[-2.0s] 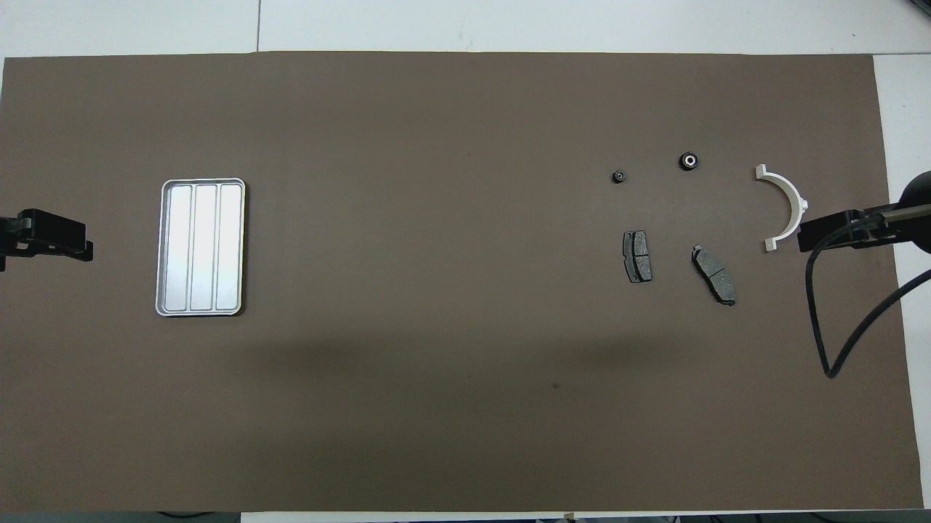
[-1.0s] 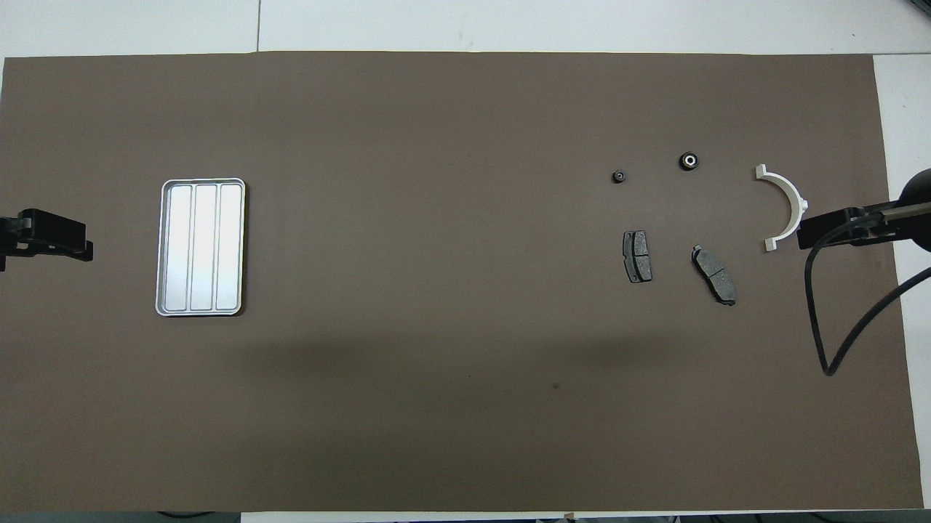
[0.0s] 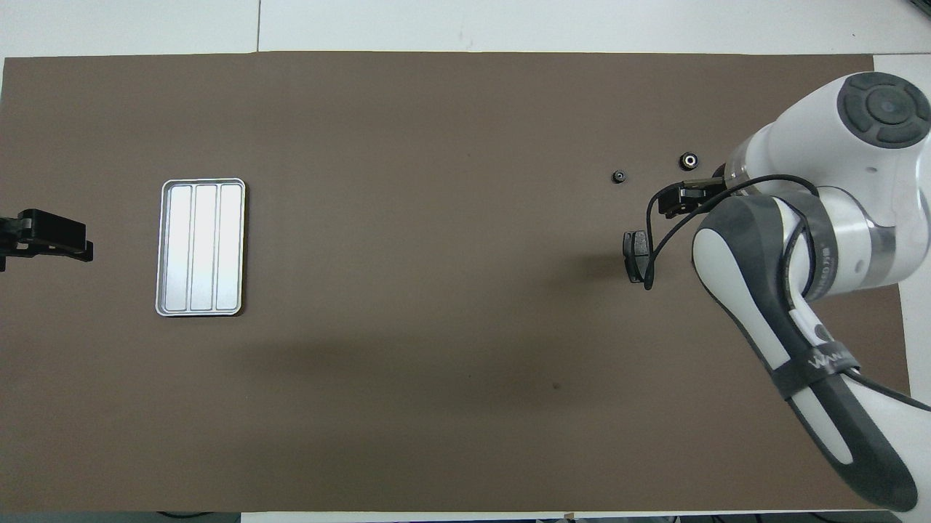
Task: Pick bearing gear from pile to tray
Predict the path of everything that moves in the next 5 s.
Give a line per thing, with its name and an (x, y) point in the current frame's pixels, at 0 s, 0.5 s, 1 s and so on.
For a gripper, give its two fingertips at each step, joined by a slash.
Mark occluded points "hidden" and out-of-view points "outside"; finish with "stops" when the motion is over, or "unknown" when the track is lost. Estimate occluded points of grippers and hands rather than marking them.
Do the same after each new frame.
robot's right gripper: (728, 211)/(668, 211) (680, 200)/(627, 196) (647, 197)/(603, 191) (645, 185)/(600, 179) (641, 180)/(599, 174) (634, 176)/(608, 172) (626, 174)/(614, 172) (663, 173)/(648, 171) (571, 204)/(554, 198) (461, 242)/(448, 234) (439, 259)/(428, 252)

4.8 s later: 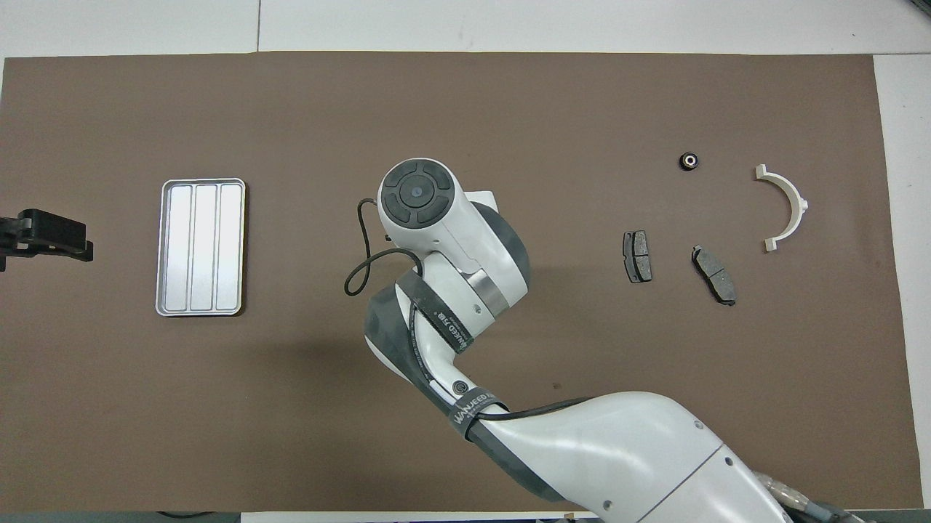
robot's left gripper: (82, 251)/outside (82, 251)/outside (82, 251)/outside (98, 250)/(14, 260) (208, 233)/(136, 262) (377, 233)/(327, 265) (440, 251)/(400, 281) (447, 246)/(408, 278) (444, 248)/(410, 278) (435, 254)/(418, 269) (426, 258)/(416, 267)
robot's right gripper: (444, 257)/(433, 249) (439, 259)/(428, 252) (446, 263)/(428, 253) (526, 223)/(476, 201) (707, 156)/(643, 152) (733, 165)/(677, 158) (726, 161)/(675, 155) (714, 161)/(665, 154) (711, 163)/(665, 156) (701, 161)/(676, 157) (697, 161)/(679, 157)

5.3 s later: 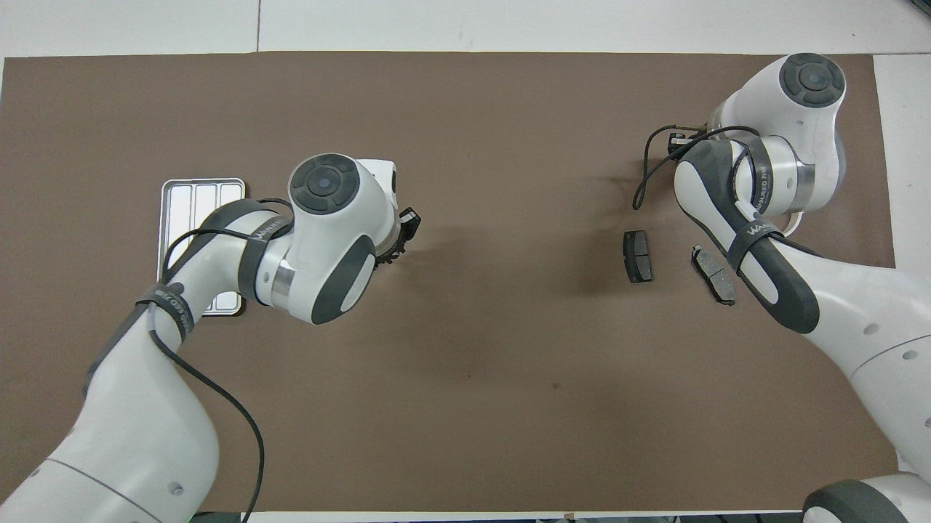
small black bearing gear: (391, 257) (249, 243) (203, 270) (200, 281) (204, 285) (204, 285) (204, 285) (204, 285) hidden (204, 285) (204, 285)
robot's left gripper: (392, 245)/(382, 253) (249, 239)/(235, 244) (200, 266)/(187, 268) (203, 282)/(190, 282) (207, 282)/(192, 283) (221, 267)/(174, 275) (272, 248)/(222, 267) (332, 213)/(288, 245) (423, 203)/(381, 233) (455, 237)/(413, 264) (446, 232)/(408, 258)
robot's right gripper: (698, 166)/(680, 163) (711, 170)/(689, 168) (572, 219)/(549, 210) (456, 260)/(437, 248) (444, 256)/(428, 246) (441, 256)/(425, 245) (454, 257)/(425, 237) (530, 210)/(483, 187) (608, 183)/(554, 172) (709, 158)/(651, 166) (825, 190)/(752, 204)

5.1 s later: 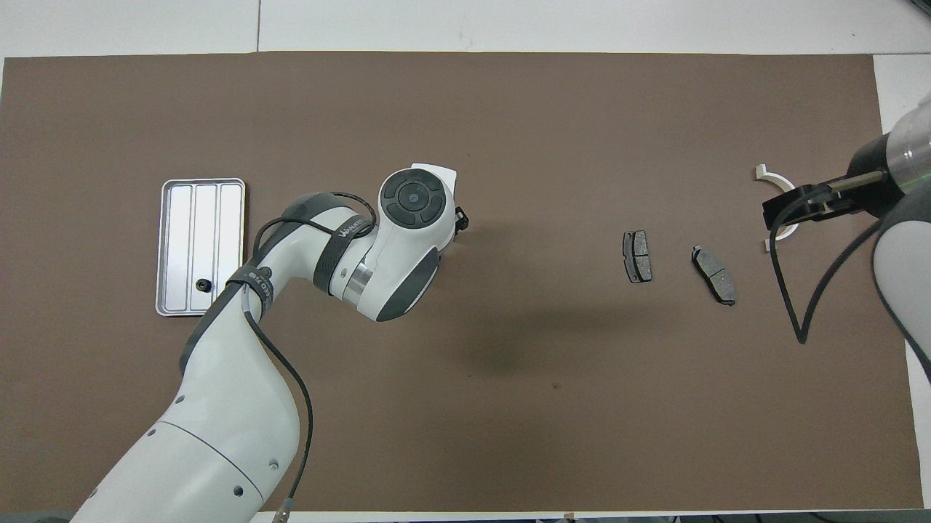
black bearing gear with silver centre: hidden hidden (362, 232) (236, 209) (202, 215) (205, 222) stops
robot's left gripper: (446, 233)/(409, 258) (439, 239)/(425, 249) (359, 214)/(344, 223) (234, 196)/(218, 202) (208, 204)/(192, 210) (213, 207)/(179, 218) (155, 212)/(93, 232) (151, 231)/(83, 251) (161, 252)/(90, 267) (149, 246)/(75, 257) (137, 245)/(60, 257)
robot's right gripper: (846, 204)/(769, 219) (896, 228)/(812, 240) (889, 242)/(807, 250) (887, 243)/(804, 251) (886, 243)/(803, 251) (883, 235)/(801, 243) (885, 231)/(802, 239) stops

